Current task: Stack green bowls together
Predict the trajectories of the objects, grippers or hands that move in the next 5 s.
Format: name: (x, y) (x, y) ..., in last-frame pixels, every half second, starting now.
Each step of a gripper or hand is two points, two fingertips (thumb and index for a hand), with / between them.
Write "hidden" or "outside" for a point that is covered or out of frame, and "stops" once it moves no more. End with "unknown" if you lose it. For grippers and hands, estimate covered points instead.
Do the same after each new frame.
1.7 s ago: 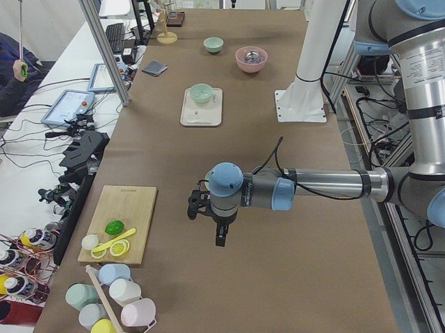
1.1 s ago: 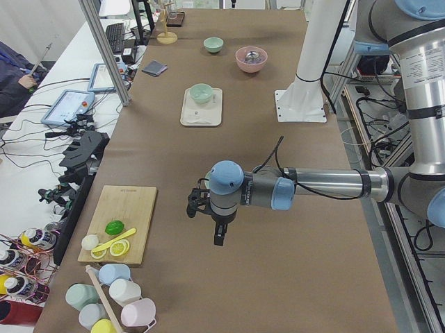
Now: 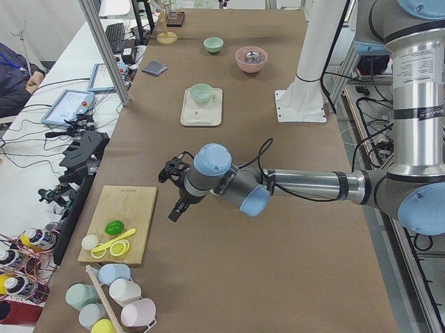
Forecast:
green bowl: (218, 185) (218, 185) (218, 185) (218, 185) (218, 185) (218, 182) (218, 177) (218, 172) (212, 150) (212, 120) (210, 95)
hand on the right: (32, 78)/(30, 84) outside outside outside outside outside outside (33, 87)/(30, 90) stops
robot's left gripper: (174, 216)/(189, 197) (192, 206)/(200, 185) (207, 202)/(212, 182) (213, 201)/(217, 185) (215, 198)/(217, 190) (216, 196)/(217, 192) (217, 194)/(217, 193) (216, 186)/(216, 185) (210, 163)/(211, 162) (211, 127)/(211, 126) (213, 104)/(213, 104)
robot's right gripper: (223, 6)/(219, 1) (224, 15)/(222, 11) (224, 21)/(223, 16) stops

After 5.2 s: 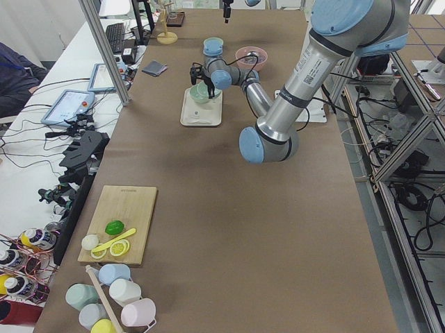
hand on the left: outside outside (20, 70)/(25, 77) (22, 69)/(28, 74) (24, 68)/(30, 72) stops
hand on the right: (33, 87)/(31, 91) (29, 80)/(28, 88) (26, 77)/(26, 86) (25, 80)/(26, 90) (23, 84)/(26, 93) stops
robot's left gripper: (211, 99)/(211, 98) (204, 93)/(204, 93) (204, 95)/(204, 95) (203, 97)/(203, 96) (202, 98)/(202, 97) (201, 99)/(201, 98) (201, 99)/(201, 98) (201, 99)/(201, 96) (203, 101)/(203, 89) (201, 120)/(206, 107) (184, 169)/(196, 154)

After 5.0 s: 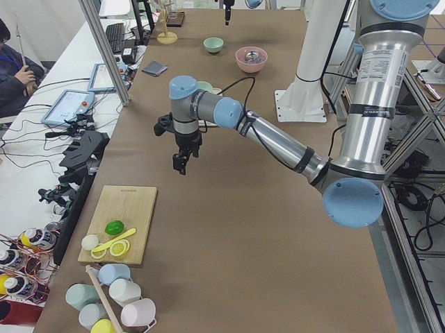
green bowl: (213, 45) (213, 45) (213, 45) (213, 45) (214, 45) (214, 45) (215, 46) (214, 44) (210, 41) (205, 55) (201, 69)
hand on the left: (27, 67)/(33, 73) (28, 68)/(34, 73) (29, 69)/(34, 74) (29, 70)/(35, 74) (29, 70)/(35, 74) (30, 72)/(36, 76) (30, 73)/(37, 77) (31, 74)/(38, 78) stops
robot's left gripper: (183, 173)/(195, 157) (182, 191)/(196, 174) (184, 197)/(198, 179) (184, 198)/(198, 180) (184, 198)/(198, 180) (184, 198)/(197, 180) (184, 199)/(198, 181) (185, 199)/(198, 181) (187, 216)/(199, 196) (187, 234)/(199, 211) (188, 237)/(200, 214)
robot's right gripper: (226, 24)/(225, 18) (213, 31)/(213, 26) (212, 38)/(212, 34) (215, 40)/(215, 36) (216, 39)/(216, 37) (216, 39)/(216, 37) (215, 39)/(215, 38) (213, 38)/(213, 38) (210, 34)/(210, 33) (207, 44)/(207, 44) (203, 62)/(204, 61)

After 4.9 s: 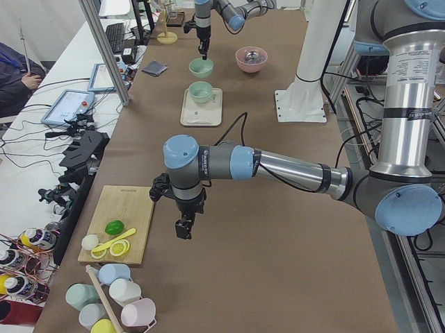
green bowl: (201, 68) (201, 75) (200, 81) (200, 87) stops
robot's right gripper: (204, 58)/(204, 58) (201, 73)/(201, 73) (203, 78)/(203, 77) (204, 79)/(204, 78) (204, 79)/(204, 78) (204, 79)/(204, 79) (204, 79)/(204, 79) (204, 80)/(204, 79) (204, 80)/(204, 80) stops

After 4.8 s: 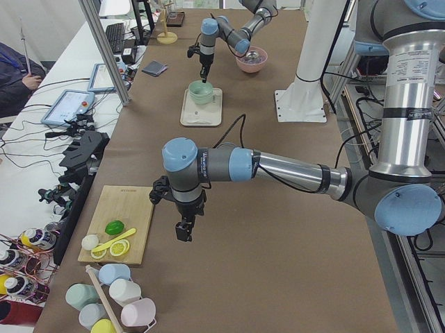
hand on the left: (33, 75)/(40, 78) (33, 75)/(40, 79) (33, 75)/(40, 79) (34, 76)/(38, 82) (35, 77)/(35, 85) (36, 79)/(33, 88) (38, 80)/(34, 89) (38, 80)/(35, 87) outside outside outside
robot's left gripper: (189, 239)/(200, 216) (190, 240)/(201, 217) (194, 242)/(205, 218) (199, 239)/(207, 215) (200, 241)/(208, 216) (202, 245)/(209, 220) (202, 247)/(210, 222) (200, 241)/(208, 217) (202, 242)/(210, 218) (207, 247)/(214, 222) (209, 248)/(216, 223)
robot's right gripper: (204, 82)/(204, 82) (201, 83)/(203, 77) (195, 74)/(199, 66) (194, 50)/(195, 43) (206, 23)/(204, 15) (227, 4)/outside (235, 2)/outside (226, 1)/outside (227, 4)/outside (227, 8)/(225, 2) (228, 10)/(226, 4)

